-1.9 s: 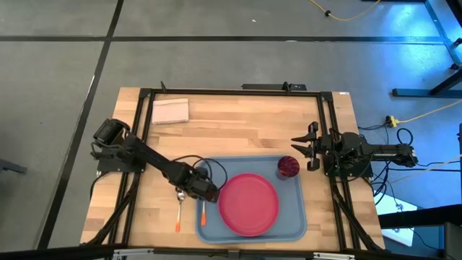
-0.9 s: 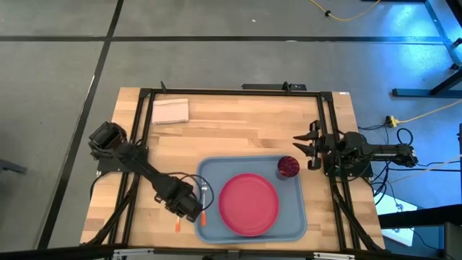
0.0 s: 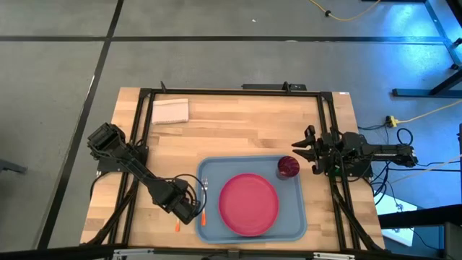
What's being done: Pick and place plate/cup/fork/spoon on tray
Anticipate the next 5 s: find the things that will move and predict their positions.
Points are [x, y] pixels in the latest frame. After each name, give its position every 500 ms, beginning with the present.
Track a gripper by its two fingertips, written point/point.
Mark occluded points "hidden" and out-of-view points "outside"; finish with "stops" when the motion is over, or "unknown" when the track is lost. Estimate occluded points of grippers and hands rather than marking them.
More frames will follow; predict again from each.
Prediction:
spoon with orange handle: [179, 211] [179, 211] [179, 211] [180, 211] [179, 211] [183, 209] [195, 204] [206, 200] [212, 199] stops
robot's left gripper: [181, 207]/[183, 207] [181, 206]/[183, 206] [180, 207]/[182, 208] [181, 206]/[183, 207] [182, 206]/[183, 206] [183, 203]/[183, 203] [191, 196]/[192, 196] [210, 192]/[210, 192] [214, 196]/[214, 196] stops

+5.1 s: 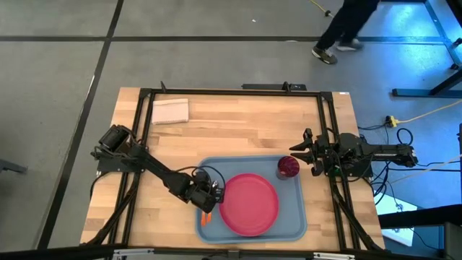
robot's left gripper: [214, 196]/[216, 196] [213, 194]/[215, 194] [215, 180]/[217, 181] [220, 178]/[221, 178] [221, 176]/[221, 176] [221, 179]/[221, 179] [223, 180]/[223, 180] [223, 181]/[223, 181] [223, 182]/[223, 182] [218, 182]/[218, 182] [219, 185]/[219, 185]

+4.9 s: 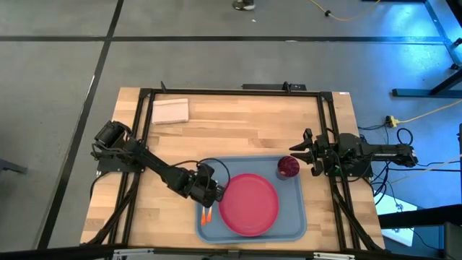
robot's left gripper: [218, 183]/[218, 183] [219, 187]/[219, 187] [218, 188]/[218, 188] [216, 184]/[216, 184] [216, 184]/[216, 184] [216, 184]/[216, 184] [220, 182]/[220, 182] [215, 185]/[215, 185] [201, 184]/[201, 184] [191, 175]/[191, 175] [190, 178]/[190, 178]

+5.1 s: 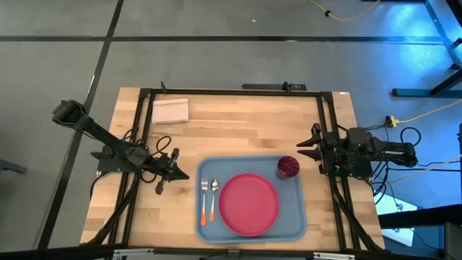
robot's left gripper: [190, 178]/[190, 178] [190, 178]/[190, 178] [190, 178]/[190, 178] [190, 178]/[190, 178] [190, 178]/[190, 178] [190, 178]/[190, 178] [191, 175]/[191, 175] [190, 156]/[190, 156] [179, 146]/[179, 146] [167, 140]/[167, 140] [176, 153]/[176, 153]
robot's right gripper: [297, 151]/[296, 147] [302, 146]/[301, 141] [302, 147]/[301, 141] [296, 155]/[295, 149] [291, 158]/[290, 153] [290, 158]/[289, 153] stops

